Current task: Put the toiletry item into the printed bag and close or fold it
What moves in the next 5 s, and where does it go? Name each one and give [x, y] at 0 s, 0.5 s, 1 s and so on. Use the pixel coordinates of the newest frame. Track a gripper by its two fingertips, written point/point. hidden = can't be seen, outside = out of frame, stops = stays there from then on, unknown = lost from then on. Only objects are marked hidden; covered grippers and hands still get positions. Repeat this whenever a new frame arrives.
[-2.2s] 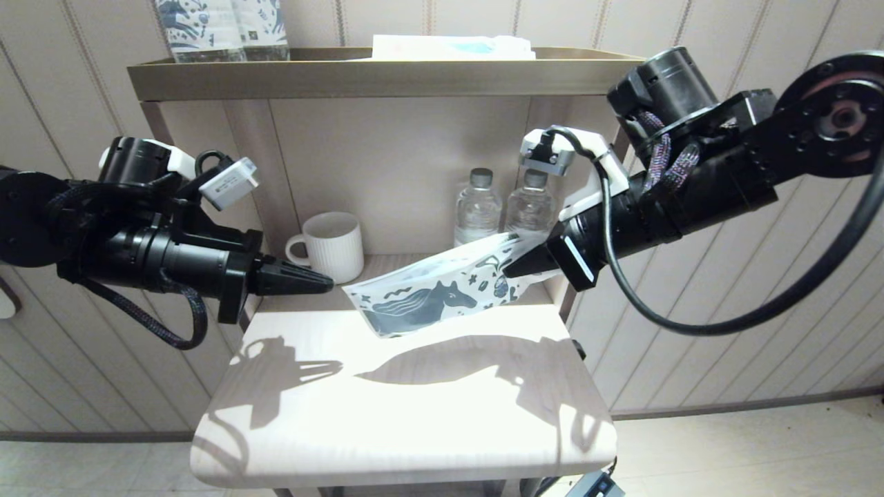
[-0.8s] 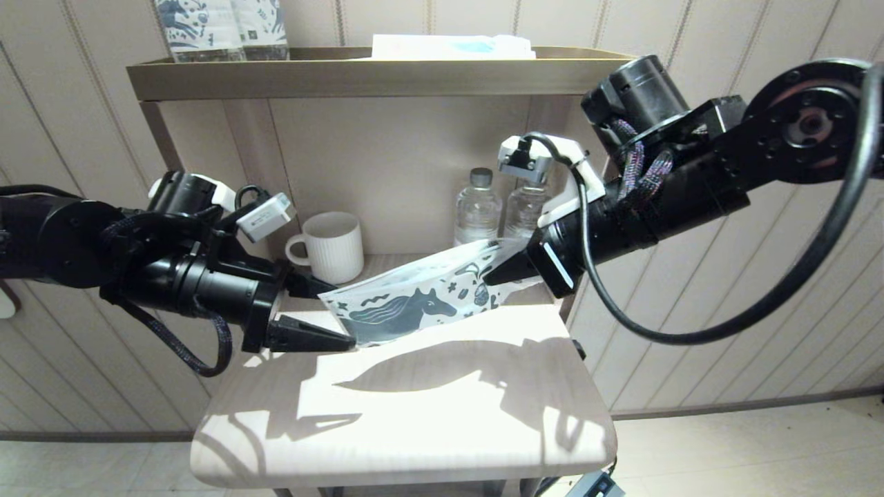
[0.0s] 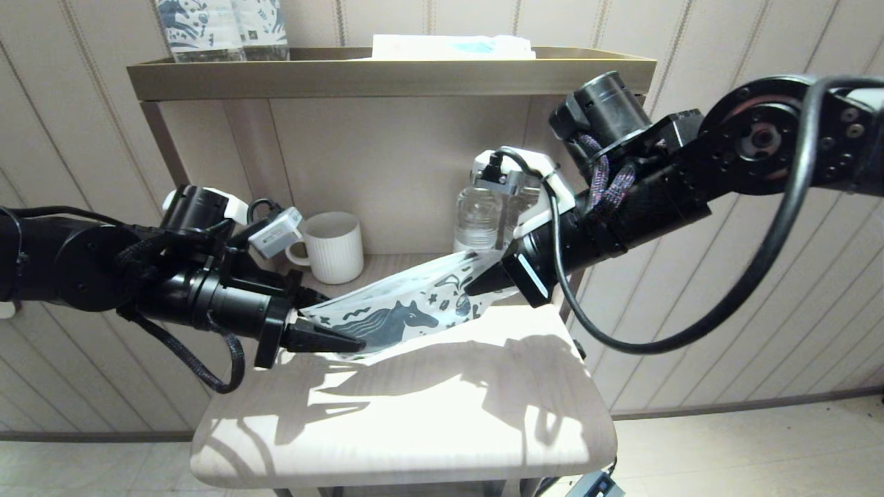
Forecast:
printed toiletry bag: [402, 308] [403, 309] [405, 308] [408, 307] [409, 305] [409, 304] [399, 306] [396, 313] [394, 320] [394, 329] [393, 330]
robot's left gripper: [364, 320]/[364, 346] [364, 333]/[364, 334] [364, 333]/[364, 335] [364, 333]/[364, 335] [364, 332]/[364, 333] [363, 332]/[363, 333] [359, 337]/[359, 338] [355, 339]/[355, 341] [349, 361]/[348, 363] [352, 371]/[351, 373] [353, 370]/[352, 373]
robot's right gripper: [467, 291]/[469, 288] [467, 290]/[469, 287] [469, 294]/[471, 290] [462, 313]/[481, 283] [460, 333]/[485, 291] [470, 337]/[496, 292] [482, 331]/[507, 287] [476, 325]/[502, 281] [473, 324]/[496, 279] [472, 322]/[488, 276] [468, 326]/[482, 279]

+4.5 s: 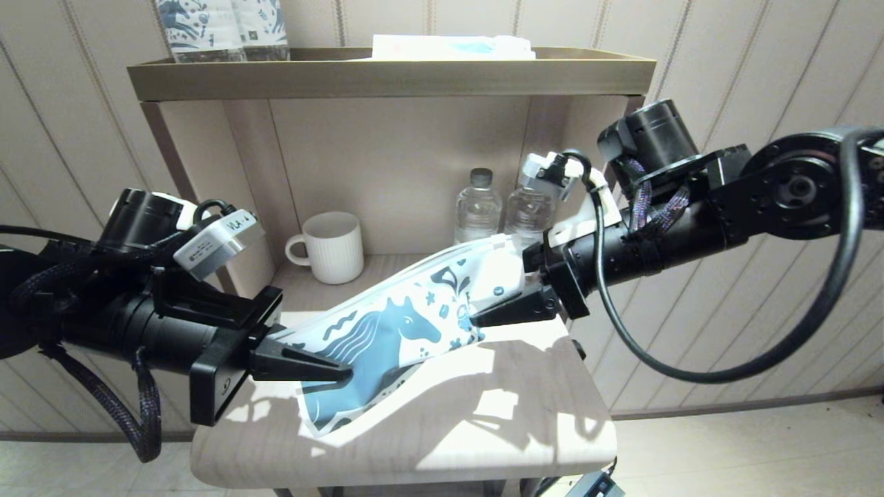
printed toiletry bag: [394, 330] [393, 330] [391, 330] [392, 330] [398, 337] [408, 339] [398, 347] stops
robot's left gripper: [352, 371]/[351, 373] [353, 370]/[352, 373] [353, 370]/[352, 373] [353, 371]/[353, 373] [355, 365]/[355, 367] [361, 339]/[350, 381] [379, 287]/[365, 349] [434, 264]/[439, 299] [465, 271]/[468, 279] [480, 252]/[502, 299] [482, 252]/[512, 310]
robot's right gripper: [472, 323]/[488, 276] [467, 326]/[482, 278] [467, 304]/[474, 281] [469, 295]/[469, 294] [470, 296]/[471, 294] [472, 295]/[472, 293] [470, 302]/[471, 301] stops

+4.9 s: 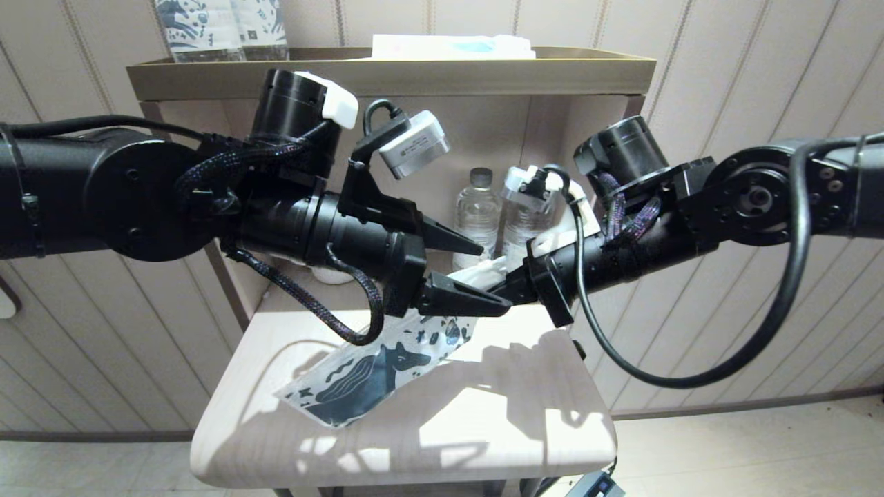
printed toiletry bag: [396, 348] [395, 348] [395, 347] [396, 348] [391, 350] [381, 351] stops
robot's left gripper: [482, 253]/[512, 310] [483, 257]/[511, 308] [501, 281]/[502, 283] [504, 290]/[505, 292] [463, 296]/[464, 298] [455, 291]/[455, 293] [457, 290]/[458, 292] [463, 299]/[464, 301] [466, 299]/[467, 301] [467, 304]/[468, 307] [466, 314]/[467, 316]
robot's right gripper: [467, 307]/[468, 306] [468, 308]/[468, 306] [467, 307]/[467, 306] [466, 308]/[467, 307] [472, 306]/[472, 304] [473, 306]/[473, 304] [471, 307]/[472, 305] [477, 309]/[478, 307] [475, 307]/[475, 305] [468, 321]/[474, 295] [466, 337]/[475, 290]

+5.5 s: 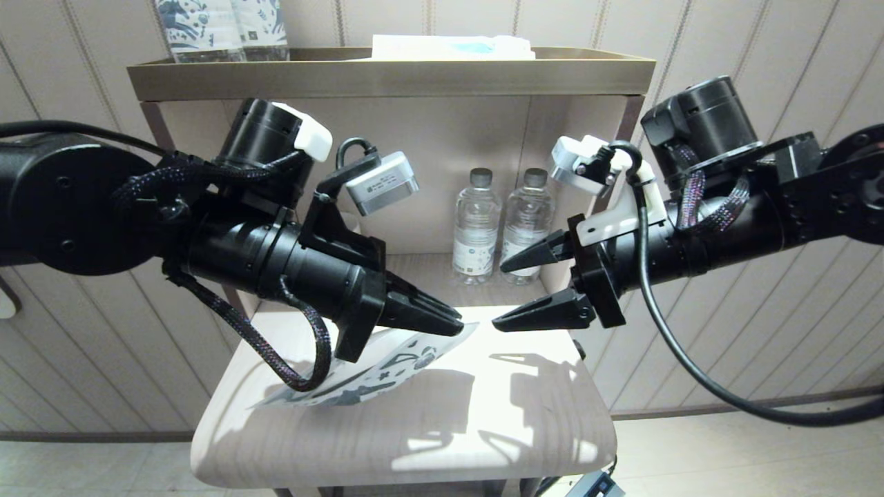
printed toiletry bag: [373, 364] [373, 410] [387, 397] [393, 387] [394, 384] [394, 384] [394, 384] [394, 384] [393, 377] stops
robot's left gripper: [461, 326]/[462, 329] [449, 339]/[449, 342] [467, 319]/[467, 321] [470, 312]/[470, 314] [466, 307]/[466, 309] [467, 305]/[468, 307] [468, 305]/[468, 307] [468, 305]/[468, 306] [468, 305]/[468, 307] [468, 308]/[468, 309] [462, 312]/[462, 313]
robot's right gripper: [493, 326]/[503, 268] [472, 342]/[481, 275] [466, 353]/[473, 283] [448, 369]/[452, 296] [441, 373]/[446, 304] [435, 368]/[440, 302] [433, 371]/[438, 309] [423, 358]/[432, 301] [425, 342]/[429, 313] [426, 325]/[427, 323] [432, 324]/[432, 322]

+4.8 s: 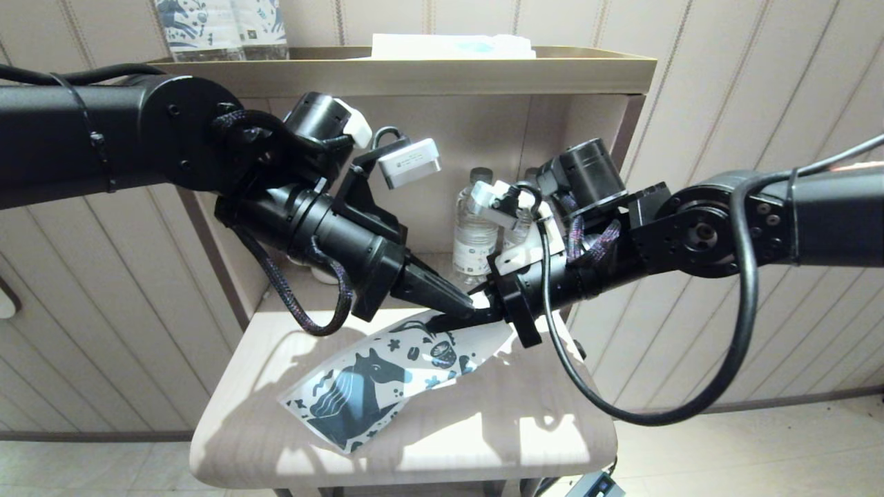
printed toiletry bag: [396, 374] [400, 375] [403, 376] [406, 375] [409, 371] [412, 367] [412, 365] [416, 362] [421, 352] [430, 337] [436, 329]
robot's left gripper: [468, 312]/[468, 314] [447, 307]/[447, 308] [435, 309]/[435, 310] [438, 298]/[439, 299] [451, 301]/[451, 303] [463, 299]/[463, 300] [462, 287]/[471, 311] [441, 280]/[455, 316] [428, 281]/[442, 320] [421, 290]/[435, 331] [419, 296]/[427, 318]
robot's right gripper: [428, 325]/[429, 323] [433, 325]/[434, 323] [437, 324]/[437, 322] [436, 326]/[436, 324] [436, 323]/[436, 321] [436, 324]/[436, 322] [436, 324]/[436, 322] [445, 320]/[445, 318] [451, 314]/[451, 311] [459, 303]/[460, 301] [464, 298]/[464, 296]

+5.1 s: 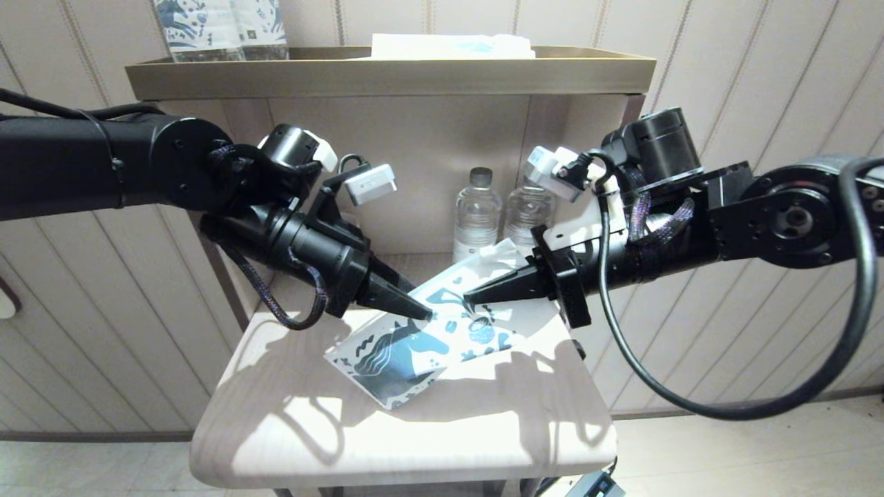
printed toiletry bag: [438, 327] [437, 321] [432, 319] [426, 319] [419, 327] [418, 329] [418, 329] [418, 329] [416, 331] stops
robot's right gripper: [464, 299]/[464, 297] [465, 302]/[465, 299] [465, 313]/[467, 294] [455, 329]/[462, 288] [455, 348]/[463, 298] [454, 349]/[462, 295] [450, 340]/[460, 288] [462, 325]/[474, 277] [427, 257]/[467, 230] [438, 285]/[469, 253] [556, 270]/[547, 253]

